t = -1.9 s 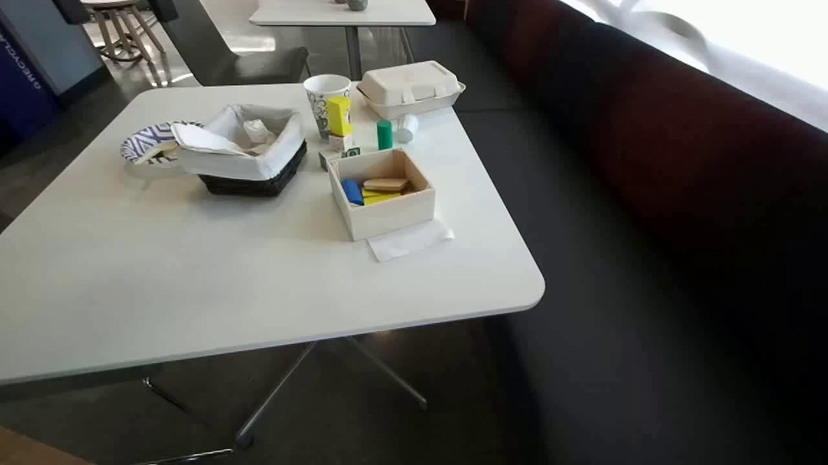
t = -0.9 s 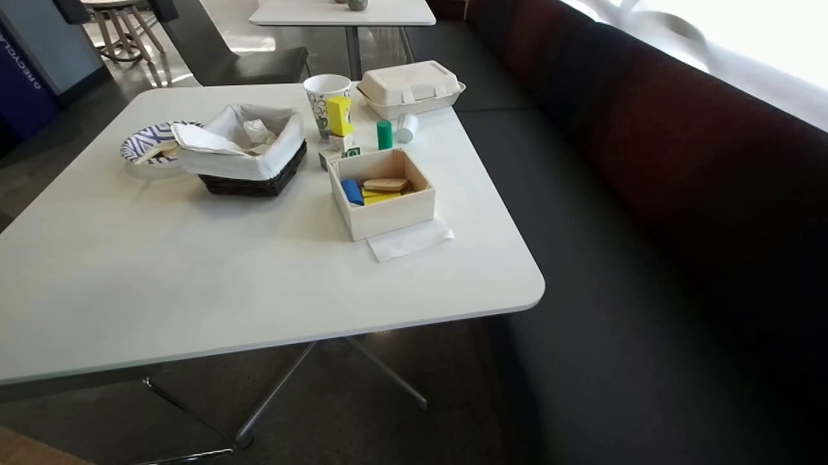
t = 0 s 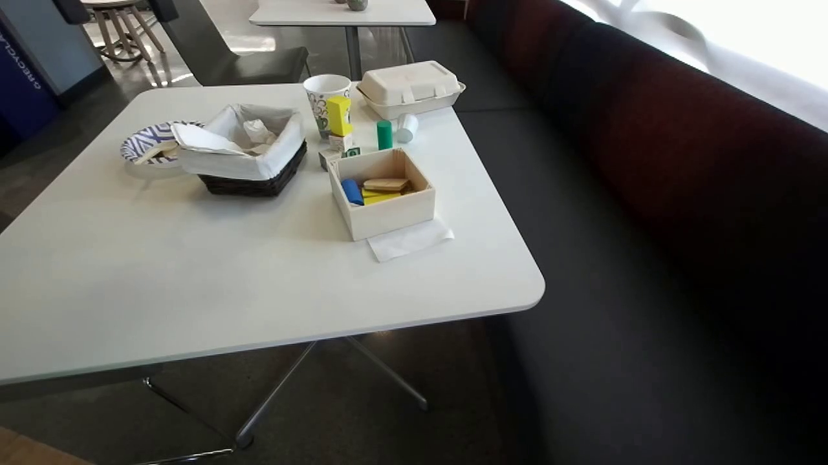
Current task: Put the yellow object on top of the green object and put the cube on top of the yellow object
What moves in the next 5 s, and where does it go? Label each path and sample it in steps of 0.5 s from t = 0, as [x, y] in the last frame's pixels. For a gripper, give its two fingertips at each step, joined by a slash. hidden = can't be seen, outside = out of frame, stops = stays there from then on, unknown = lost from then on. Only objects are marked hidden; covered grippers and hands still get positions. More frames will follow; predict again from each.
yellow arch block: [339, 116] [339, 116] [339, 116] [339, 116] [339, 116] [339, 116] [339, 116] [339, 116] [339, 116] [341, 108] [344, 100]
gripper: [170, 21]/[86, 23] [199, 22]/[124, 24] [251, 28]/[184, 33] [253, 25]/[187, 30] [292, 38]/[235, 41] [319, 60]/[271, 55] [347, 76]/[304, 68] [354, 98]/[321, 91] [354, 106]/[329, 100] [353, 109]/[329, 103] [348, 109]/[334, 104]

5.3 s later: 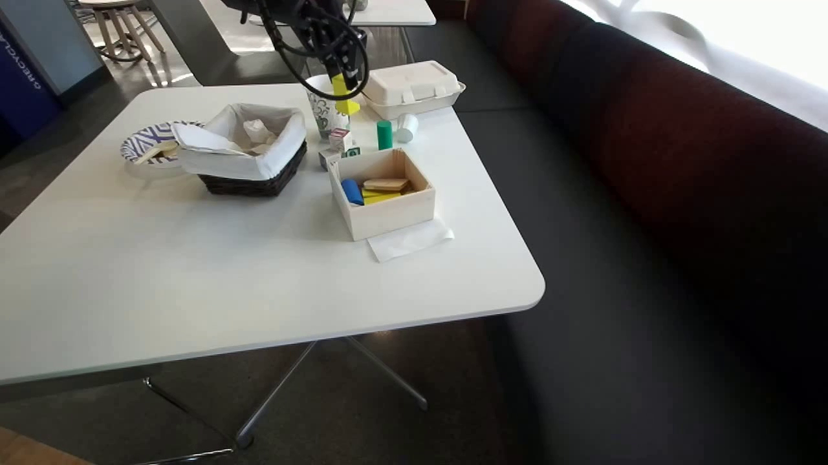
yellow arch block: [345, 94] [359, 93] [372, 92] [379, 95] [380, 99] [381, 104] stops
gripper: [352, 89]/[339, 85] [373, 59]/[360, 54] [386, 77]/[374, 72] [386, 93]/[375, 88] [387, 98]/[376, 93] [388, 99]/[376, 94] [389, 102]/[377, 97] [393, 103]/[372, 94] [385, 105]/[354, 93] [359, 109]/[322, 98] [351, 123]/[309, 113]

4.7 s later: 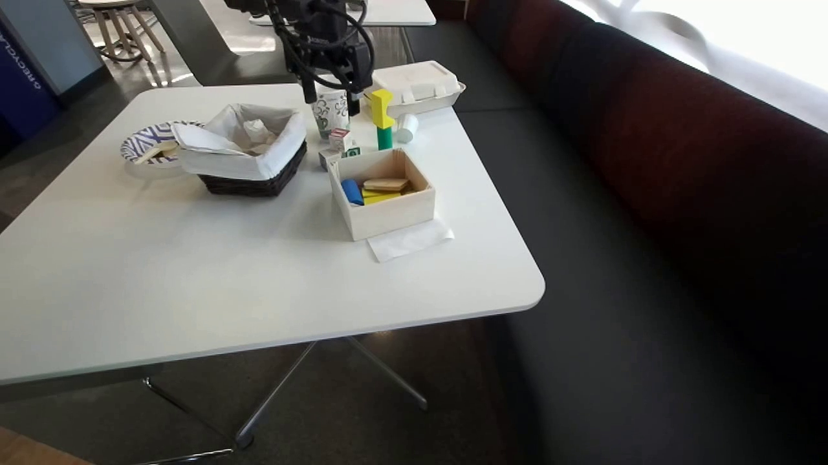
wooden cube with red markings: [340, 139] [340, 139] [340, 139] [340, 139] [339, 139] [337, 129] [338, 97] [347, 57] [359, 62] [370, 70] [382, 78]
gripper: [354, 115]/[314, 105] [352, 121]/[309, 112] [353, 123]/[310, 113] [359, 135]/[319, 125] [344, 143]/[327, 139] [346, 136]/[331, 132] [342, 95]/[328, 90] [350, 57]/[339, 51] [358, 59]/[347, 53] [375, 70]/[364, 65] [387, 78]/[376, 74]

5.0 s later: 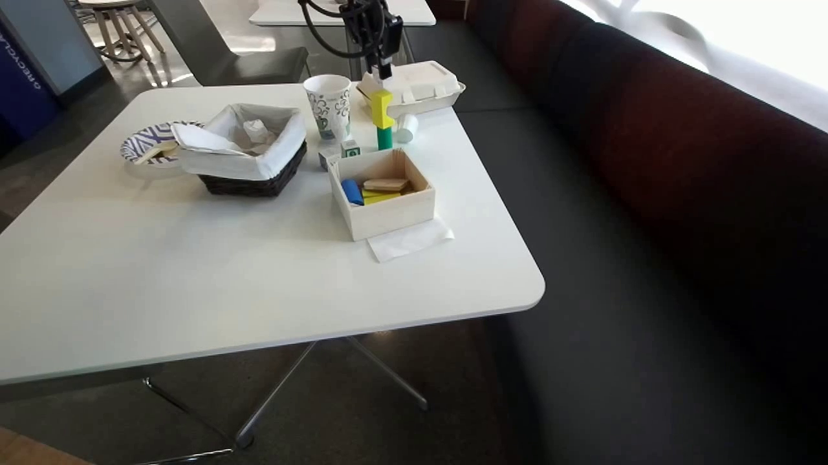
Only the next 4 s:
gripper: [387, 78]/[376, 74] [387, 78]/[376, 74] [384, 80]/[373, 75] [384, 81]/[372, 76] [384, 85]/[372, 80] [384, 87]/[373, 82] [389, 87]/[366, 76] [390, 65]/[357, 52] [361, 13]/[318, 2]

